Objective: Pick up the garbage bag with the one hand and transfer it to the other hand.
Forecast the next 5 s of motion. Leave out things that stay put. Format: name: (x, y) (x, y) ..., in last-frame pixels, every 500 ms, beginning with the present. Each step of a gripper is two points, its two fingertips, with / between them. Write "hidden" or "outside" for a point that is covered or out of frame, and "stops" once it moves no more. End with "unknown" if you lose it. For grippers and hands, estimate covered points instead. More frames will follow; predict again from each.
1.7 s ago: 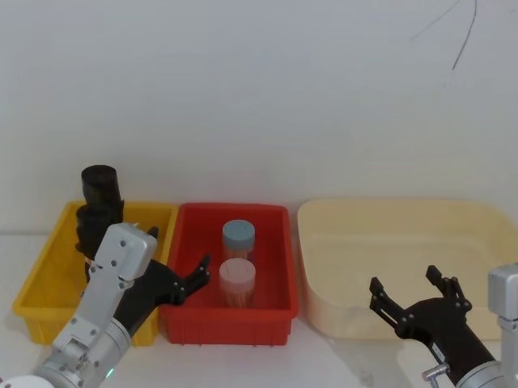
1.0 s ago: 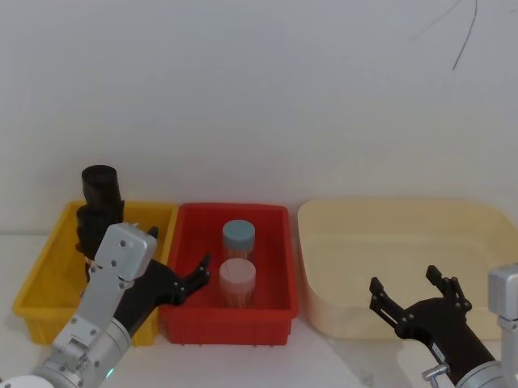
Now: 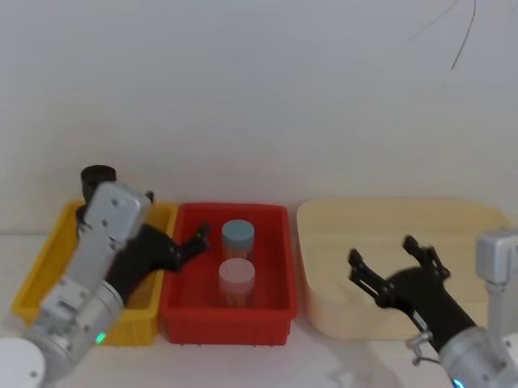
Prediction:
left gripper: (150, 194)/(205, 224) (96, 189)/(137, 217) (43, 183)/(70, 209) (0, 181)/(22, 206) (12, 190)/(52, 216) (34, 198)/(80, 224) (60, 206)/(104, 232) (80, 214)/(122, 241) (93, 220)/(132, 248) (98, 224)/(136, 251) (99, 224)/(137, 252)
right gripper: (353, 251)/(408, 238) (295, 239)/(348, 221) (236, 227)/(287, 203) (189, 219)/(238, 192) (187, 232)/(235, 205) (190, 241)/(236, 216) (200, 244)/(245, 219) (211, 249)/(255, 225) (213, 259)/(256, 234) (210, 266)/(251, 239) (210, 273)/(249, 245)

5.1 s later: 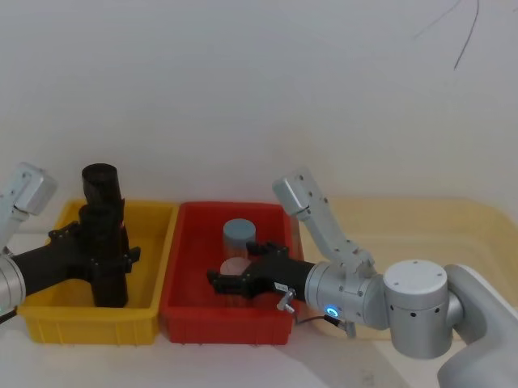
black garbage bag roll: (104, 255) (105, 255) (107, 256) (108, 257) (112, 244) (118, 208) (147, 171) (220, 144) (289, 134) (322, 133) (330, 133)
pink-lidded toothpick jar: (237, 283) (237, 283) (236, 284) (235, 284) (238, 272) (248, 240) (278, 201) (349, 173) (401, 204) (408, 252) (407, 244)
left gripper: (100, 224)/(138, 252) (100, 224)/(138, 252) (104, 225)/(135, 250) (107, 227)/(132, 247) (111, 213)/(132, 231) (117, 176)/(139, 195) (145, 137)/(168, 158) (221, 111)/(240, 133) (293, 102)/(308, 123) (326, 101)/(341, 122) (335, 100)/(349, 122)
right gripper: (210, 275)/(248, 247) (211, 285)/(248, 255) (213, 284)/(245, 258) (215, 283)/(242, 260) (220, 269)/(245, 247) (230, 233)/(257, 211) (261, 190)/(291, 170) (332, 161)/(367, 144) (391, 162)/(433, 149) (410, 174)/(459, 161) (397, 180)/(449, 163)

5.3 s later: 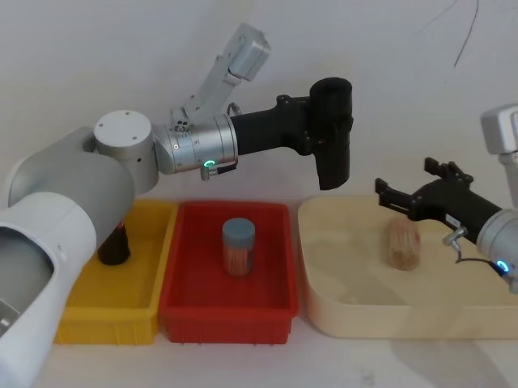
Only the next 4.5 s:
black garbage bag roll: (332, 133) (333, 133) (333, 133) (332, 133) (332, 134) (329, 135) (328, 135) (330, 135) (355, 156) (393, 192)
left gripper: (337, 100)/(351, 122) (338, 100)/(353, 122) (338, 100)/(353, 122) (338, 100)/(353, 122) (338, 100)/(353, 122) (338, 100)/(353, 122) (338, 100)/(353, 122) (335, 98)/(356, 127) (333, 97)/(358, 131) (332, 96)/(359, 133)
right gripper: (378, 183)/(427, 162) (350, 184)/(398, 160) (328, 176)/(373, 150) (305, 163)/(351, 141) (293, 156)/(338, 137) (294, 152)/(329, 136) (296, 151)/(325, 136) (301, 150)/(330, 135) (336, 145)/(369, 133) (391, 139)/(430, 130)

